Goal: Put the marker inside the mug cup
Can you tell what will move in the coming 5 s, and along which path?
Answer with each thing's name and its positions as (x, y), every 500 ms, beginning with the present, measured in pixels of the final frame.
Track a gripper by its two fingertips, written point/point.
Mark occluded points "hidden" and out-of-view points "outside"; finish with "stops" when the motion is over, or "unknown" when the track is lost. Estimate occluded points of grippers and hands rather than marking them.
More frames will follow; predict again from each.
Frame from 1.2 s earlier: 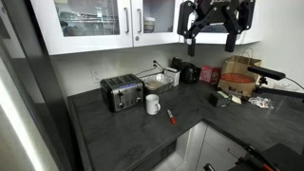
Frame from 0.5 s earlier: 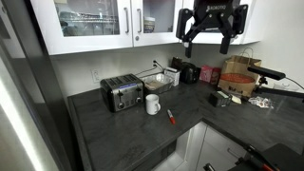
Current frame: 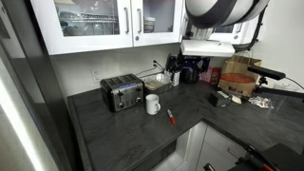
red-capped marker: (171, 117) (171, 117) (171, 117) (171, 117) (171, 117) (171, 117) (171, 117) (171, 117) (169, 114) (166, 105) (167, 97)
gripper: (193, 79)/(172, 79) (183, 94)/(167, 95) (177, 97)/(162, 97) (178, 100)/(164, 101) (180, 106)/(167, 107) (177, 109)/(165, 110) (176, 110)/(165, 111) (174, 113)/(168, 113) (169, 111)/(166, 112) (167, 100)/(164, 100) (168, 89)/(165, 89)

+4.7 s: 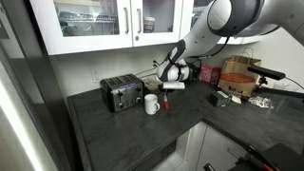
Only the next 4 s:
red-capped marker: (166, 102) (168, 95) (166, 93) (161, 91) (157, 90) (152, 92) (151, 96) hidden hidden
gripper: (166, 95)/(164, 95) (169, 87)/(166, 87) (168, 85)/(165, 85) (163, 82)/(160, 82) (158, 80)/(155, 80) (153, 82)/(150, 83) (153, 87)/(149, 87) (157, 84)/(147, 84) (157, 86)/(144, 87)

